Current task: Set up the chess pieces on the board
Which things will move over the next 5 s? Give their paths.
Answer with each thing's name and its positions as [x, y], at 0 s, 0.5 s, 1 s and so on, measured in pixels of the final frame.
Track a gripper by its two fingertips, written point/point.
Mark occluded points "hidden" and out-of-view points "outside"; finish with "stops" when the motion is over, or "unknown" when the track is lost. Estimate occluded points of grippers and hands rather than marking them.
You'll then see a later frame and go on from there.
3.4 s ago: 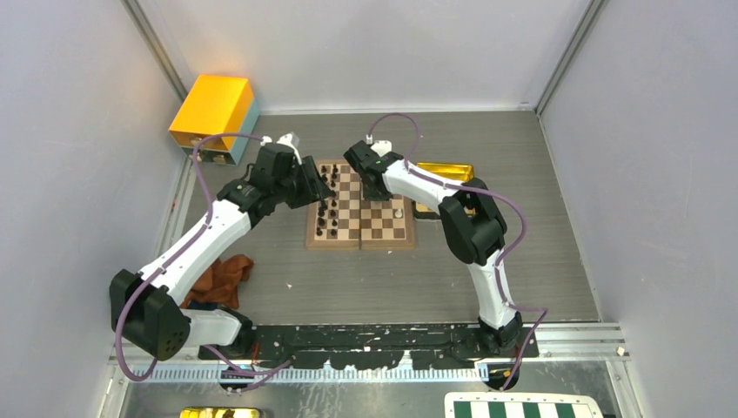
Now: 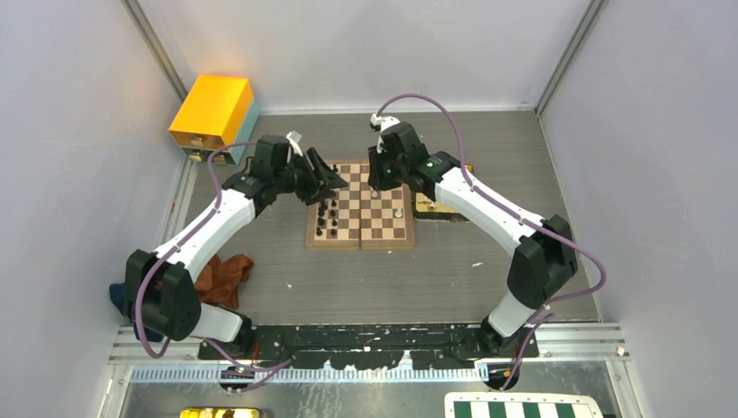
left gripper: [348, 184]/[337, 194] [343, 188]/[331, 197] [336, 189]/[324, 199] [333, 187]/[321, 198] stops
right gripper: [372, 189]/[382, 189] [382, 168]/[393, 166] [387, 164]/[397, 163] stops

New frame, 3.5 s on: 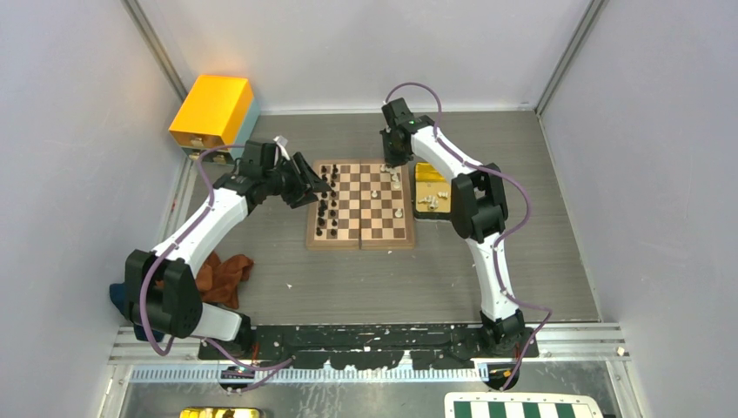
white pawn: [390, 170] [390, 170] [390, 168] [391, 165] [392, 162] hidden [385, 182] stops
right gripper: [389, 169]/[393, 167] [389, 169]/[393, 167] [389, 167]/[394, 166] [389, 164]/[394, 163] [387, 165]/[393, 164] [382, 175]/[388, 174] [383, 181]/[389, 180] stops

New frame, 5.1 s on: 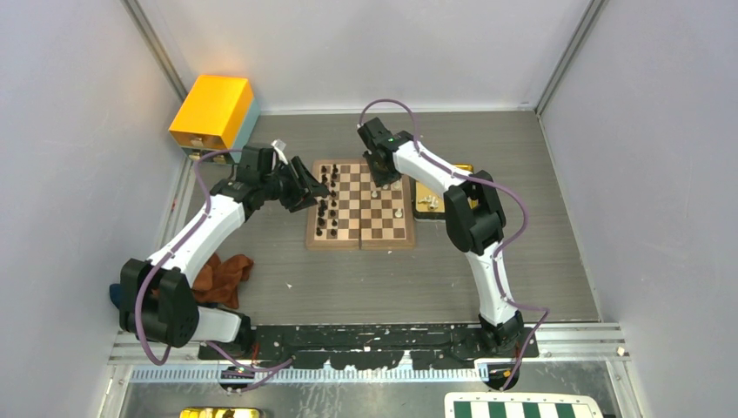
right gripper: [382, 186]/[387, 185] [381, 178]/[391, 176] [384, 161]/[393, 158] [389, 162]/[397, 161] [389, 165]/[397, 164] stops

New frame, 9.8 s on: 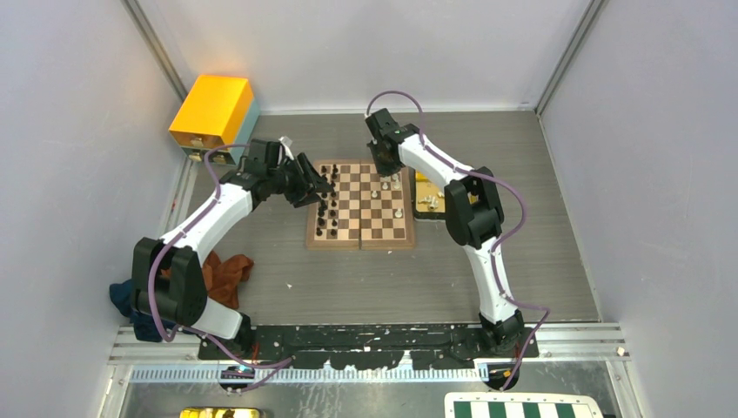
right gripper: [382, 177]/[387, 176] [381, 176]/[389, 174] [379, 176]/[389, 174] [379, 175]/[388, 174] [377, 173]/[386, 171] [381, 169]/[390, 166] [385, 164]/[393, 161] stops

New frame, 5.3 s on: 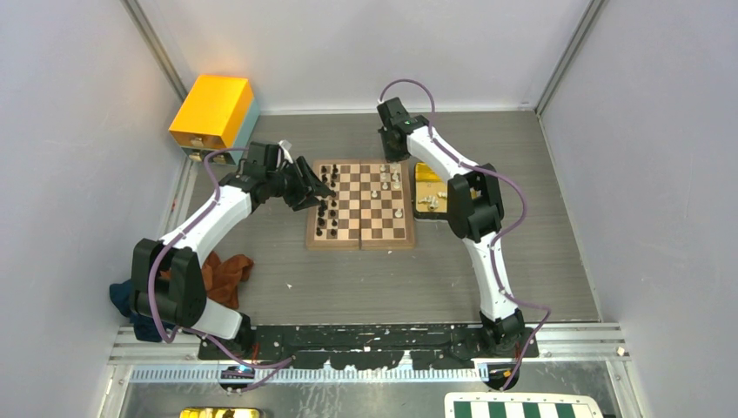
right gripper: [390, 163]/[397, 162] [390, 164]/[397, 163] [390, 168]/[398, 167] [387, 164]/[396, 162] [382, 160]/[391, 157] [368, 186]/[378, 183] [365, 193]/[376, 191] [367, 194]/[377, 191] [369, 194]/[378, 192] stops

